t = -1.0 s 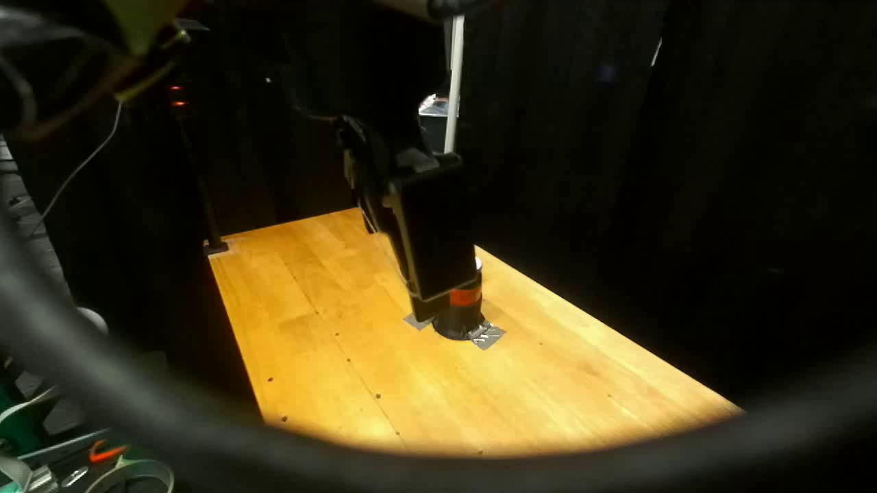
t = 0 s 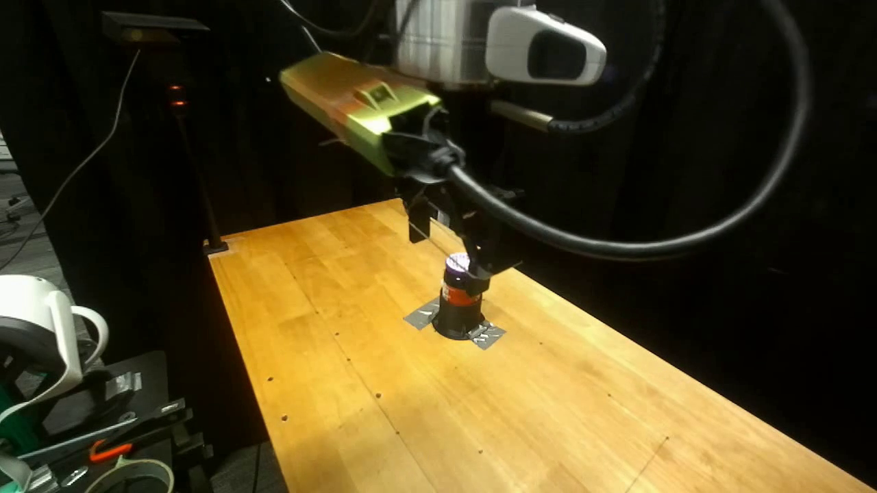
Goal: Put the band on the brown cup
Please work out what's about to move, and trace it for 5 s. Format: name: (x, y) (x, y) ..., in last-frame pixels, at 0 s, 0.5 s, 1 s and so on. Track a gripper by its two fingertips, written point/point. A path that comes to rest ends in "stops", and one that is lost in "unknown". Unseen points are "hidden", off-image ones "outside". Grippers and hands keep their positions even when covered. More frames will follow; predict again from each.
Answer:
thin rubber band: (447, 255) (464, 256) (482, 257) (494, 256) (481, 256) (466, 266) (461, 271) (464, 272) (463, 280) (461, 290) (459, 300)
gripper: (474, 293)/(420, 244) (517, 280)/(466, 250) (521, 287)/(477, 260) (515, 274)/(478, 246) (491, 277)/(458, 251) (478, 290)/(445, 266) (471, 297)/(434, 275) (482, 294)/(441, 272) (486, 300)/(442, 279) (480, 308)/(434, 289) (474, 317)/(444, 307)

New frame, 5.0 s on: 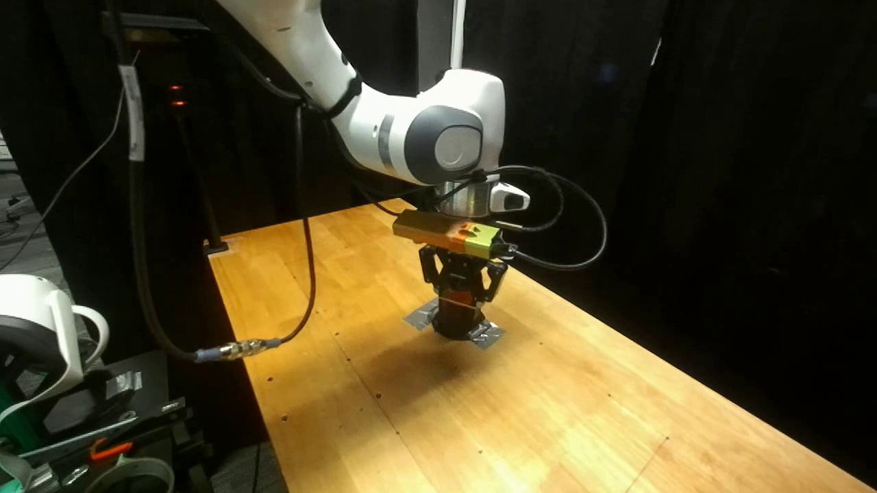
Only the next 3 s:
gripper: (474, 317)/(444, 307) (466, 306)/(460, 305) (439, 302)/(432, 301) (439, 317)/(433, 315) (456, 289)/(450, 288) (470, 280)/(459, 278) (510, 296)/(470, 288)

